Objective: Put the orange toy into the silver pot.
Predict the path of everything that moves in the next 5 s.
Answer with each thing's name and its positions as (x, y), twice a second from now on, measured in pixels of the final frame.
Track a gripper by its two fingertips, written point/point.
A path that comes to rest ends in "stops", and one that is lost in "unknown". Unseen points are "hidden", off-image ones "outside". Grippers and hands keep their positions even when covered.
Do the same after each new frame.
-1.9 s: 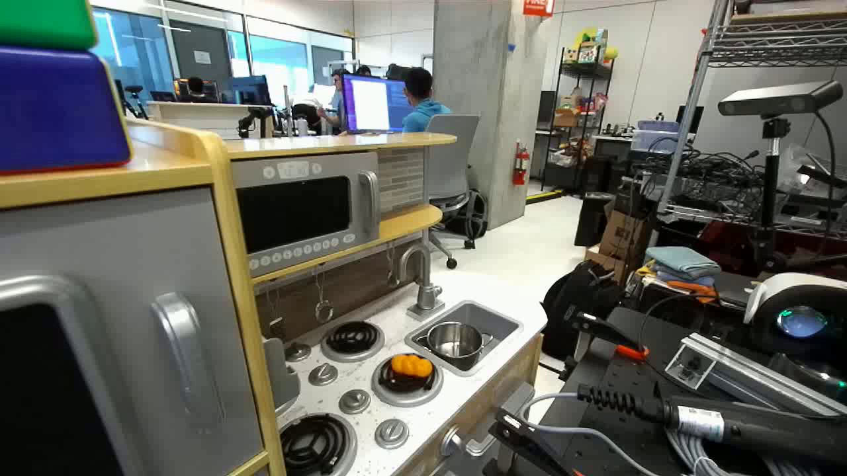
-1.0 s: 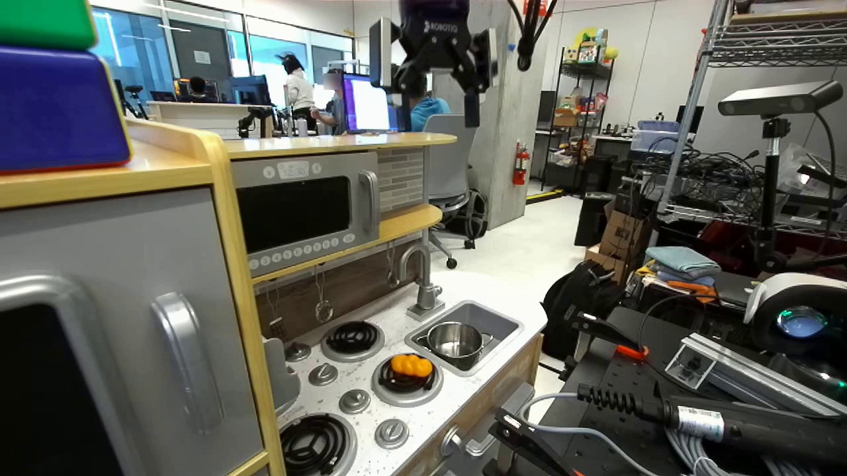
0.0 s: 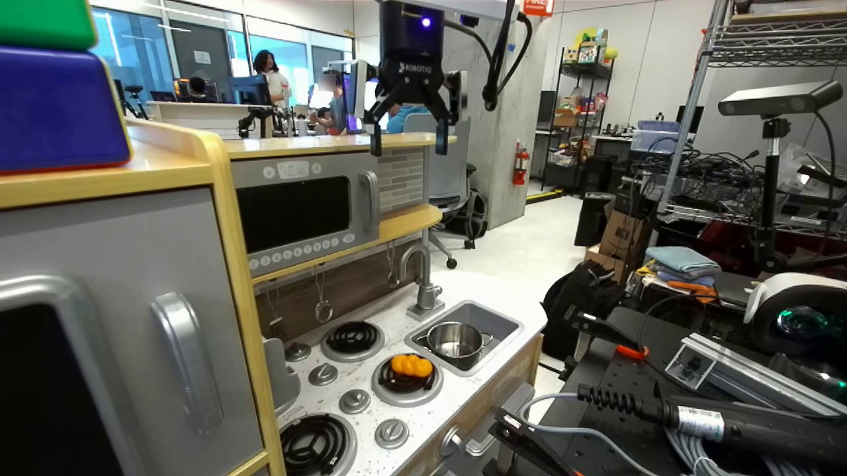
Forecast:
gripper: (440, 154)/(382, 156) (448, 223)/(400, 237) (452, 275)/(409, 294) (453, 278)/(412, 299) (445, 262)/(415, 288) (435, 275)/(417, 301) (462, 315)/(434, 340) (469, 369)/(433, 389) (453, 359)/(418, 378) (426, 373)/(391, 394) (414, 380)/(388, 396)

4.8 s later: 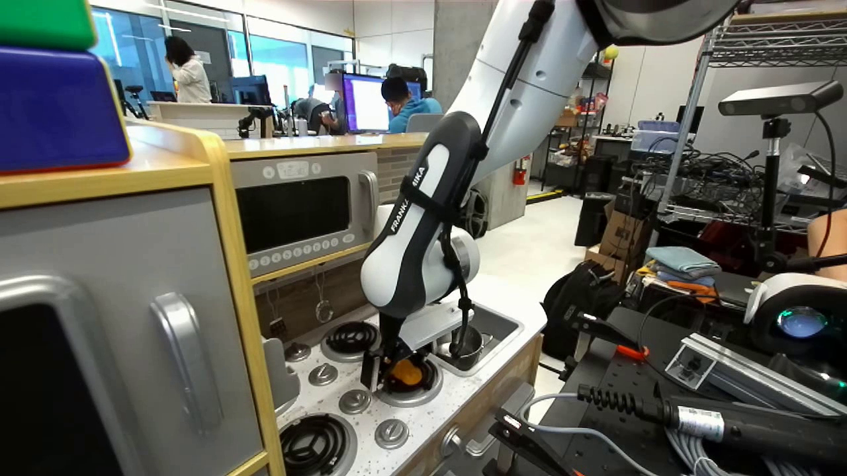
orange toy: (404, 372) (404, 372) (402, 372) (400, 372) (400, 372) (399, 371) (399, 370) (398, 369) (408, 360) (436, 334) (450, 329)
gripper: (415, 378)/(388, 396) (414, 379)/(389, 395) (412, 373)/(390, 385) (391, 337)/(369, 344) (389, 325)/(358, 334) (410, 339)/(371, 352) (414, 366)/(379, 381) (410, 368)/(392, 376) (419, 363)/(401, 369) (449, 332)/(432, 335) (461, 333)/(444, 333)

